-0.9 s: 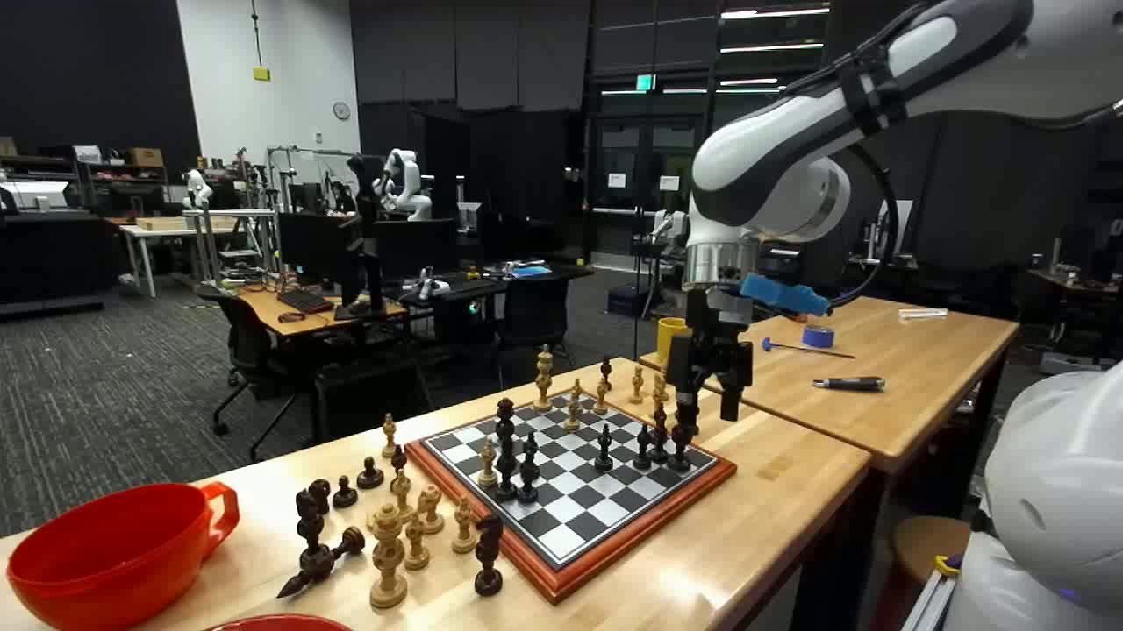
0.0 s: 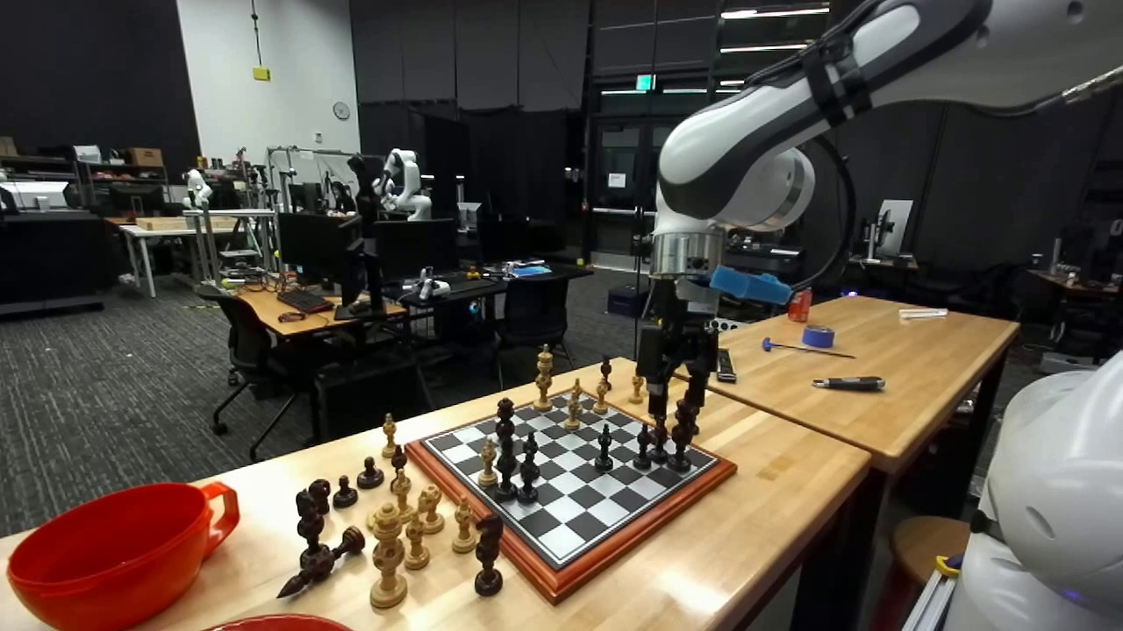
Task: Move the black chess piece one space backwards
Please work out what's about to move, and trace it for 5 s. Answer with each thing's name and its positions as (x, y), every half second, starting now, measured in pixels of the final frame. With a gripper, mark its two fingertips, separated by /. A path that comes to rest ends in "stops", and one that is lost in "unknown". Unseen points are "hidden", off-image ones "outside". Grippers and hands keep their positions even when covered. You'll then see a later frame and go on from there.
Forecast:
gripper: (695, 408)/(660, 416) (611, 392)/(574, 405) (575, 385)/(535, 401) (576, 397)/(534, 415) (579, 409)/(536, 427) (576, 414)/(532, 433) (573, 419)/(528, 437) (570, 424)/(525, 443) (564, 430)/(527, 444) (549, 439)/(538, 443) (541, 439)/(533, 442)

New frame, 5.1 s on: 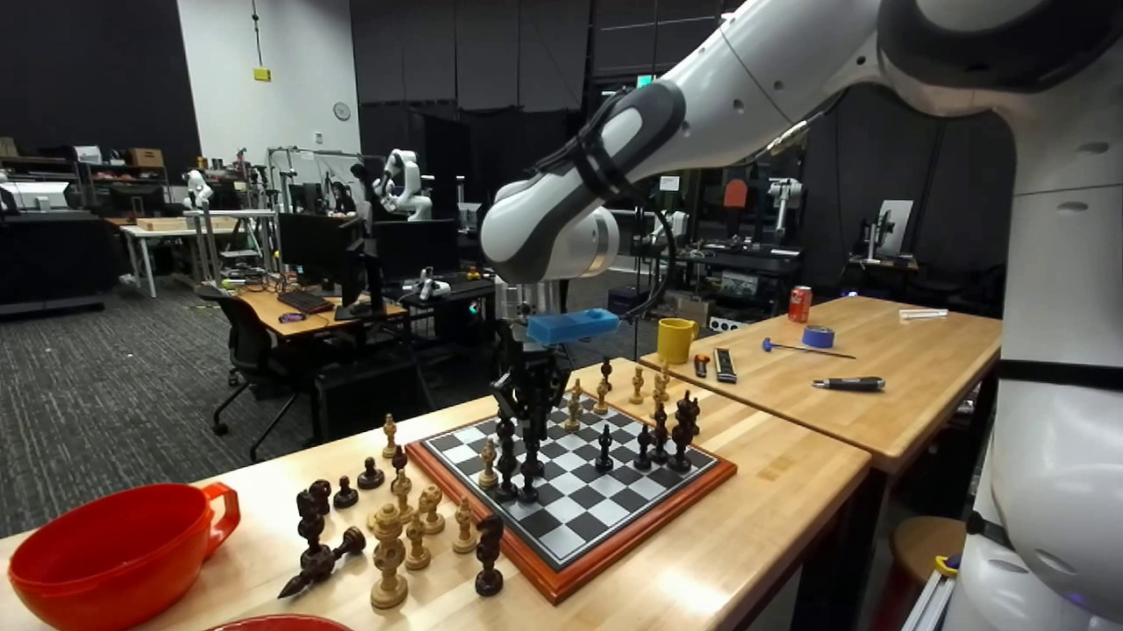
black chess pawn: (535, 454) (530, 450) (523, 449) (515, 450) stops
gripper: (540, 439)/(532, 442) (535, 434)/(528, 437) (529, 430)/(521, 433) (524, 431)/(516, 434) (520, 427)/(512, 430) (516, 429)/(508, 432) (515, 429)/(507, 432) (516, 431)/(509, 434) (520, 433)/(508, 437) (530, 418)/(497, 428) (541, 386)/(506, 395)

